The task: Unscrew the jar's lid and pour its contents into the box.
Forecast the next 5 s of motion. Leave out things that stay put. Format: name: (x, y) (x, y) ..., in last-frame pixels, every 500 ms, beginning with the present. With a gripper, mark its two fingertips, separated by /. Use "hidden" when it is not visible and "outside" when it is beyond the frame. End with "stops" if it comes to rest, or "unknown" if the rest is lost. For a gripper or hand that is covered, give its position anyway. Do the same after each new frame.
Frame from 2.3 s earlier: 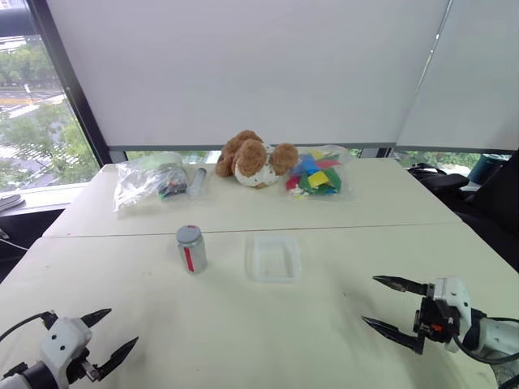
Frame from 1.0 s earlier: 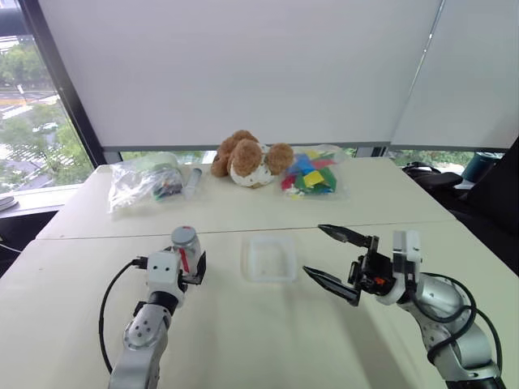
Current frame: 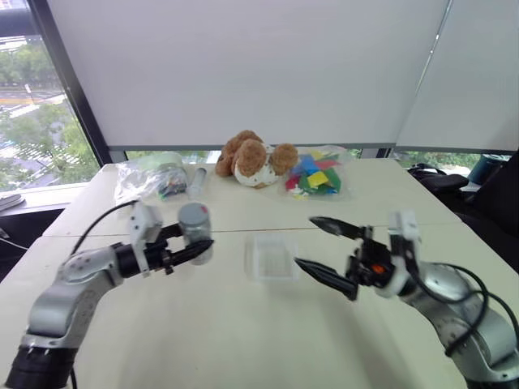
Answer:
silver jar with red stripe: (197, 236) (249, 252) (259, 261) (265, 276) (272, 290) (268, 279) (264, 268) stops
grey lid with red mark: (193, 216) (249, 230) (259, 238) (265, 251) (272, 263) (268, 254) (264, 245) stops
left gripper: (200, 227)/(214, 241) (253, 239)/(264, 260) (263, 247)/(274, 270) (270, 259)/(281, 288) (277, 269)/(287, 306) (273, 261)/(283, 293) (268, 254)/(279, 279) stops
right gripper: (308, 218)/(294, 259) (262, 213)/(245, 246) (250, 217)/(236, 243) (246, 232)/(243, 261) (246, 247)/(254, 283) (245, 230)/(242, 266) (245, 212)/(231, 250) (248, 216)/(239, 254) (261, 220)/(256, 257) (248, 224)/(244, 262) (245, 223)/(240, 261)

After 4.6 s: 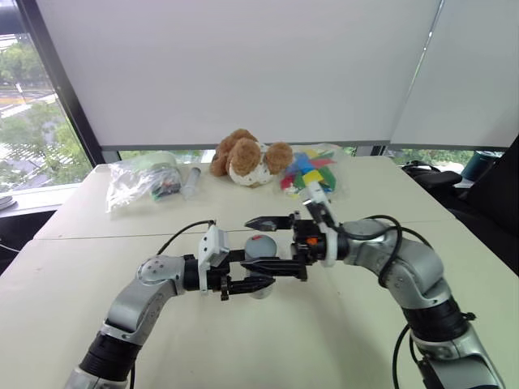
silver jar with red stripe: (260, 269) (262, 269) (261, 269) (261, 269) (260, 269) (258, 266) (248, 261) (238, 237) (244, 216) (255, 208) (265, 209)
grey lid with red mark: (260, 247) (262, 247) (262, 247) (261, 247) (260, 247) (279, 239) (362, 243) (386, 277) (388, 281) stops
left gripper: (265, 255)/(276, 280) (266, 255)/(277, 280) (267, 255)/(277, 280) (266, 255)/(276, 280) (265, 255)/(276, 280) (263, 252)/(274, 277) (252, 249)/(263, 272) (242, 227)/(253, 245) (247, 205)/(258, 227) (258, 197)/(267, 215) (267, 202)/(278, 210)
right gripper: (244, 224)/(240, 263) (245, 223)/(239, 260) (258, 230)/(253, 265) (254, 230)/(249, 266) (250, 232)/(246, 267) (268, 225)/(266, 248) (357, 230)/(345, 246) (384, 260)/(366, 275) (366, 245)/(350, 273) (359, 245)/(342, 274) (356, 245)/(337, 273)

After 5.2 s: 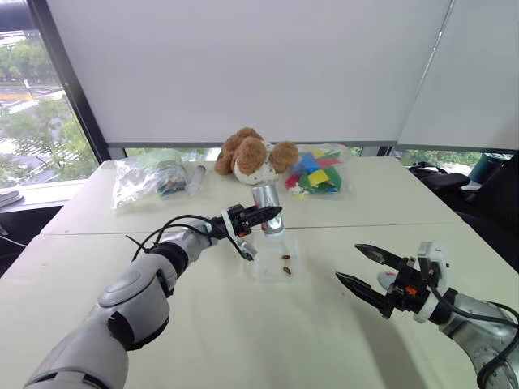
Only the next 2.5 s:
silver jar with red stripe: (268, 210) (225, 204) (136, 248) (111, 259) stops
left gripper: (271, 204)/(283, 208) (229, 207)/(230, 192) (126, 239)/(150, 244) (99, 250)/(128, 252) (97, 273)/(127, 283) (94, 296)/(125, 313)
right gripper: (354, 245)/(335, 272) (341, 243)/(324, 274) (310, 242)/(300, 284) (297, 246)/(289, 293) (322, 256)/(317, 304) (348, 266)/(345, 314)

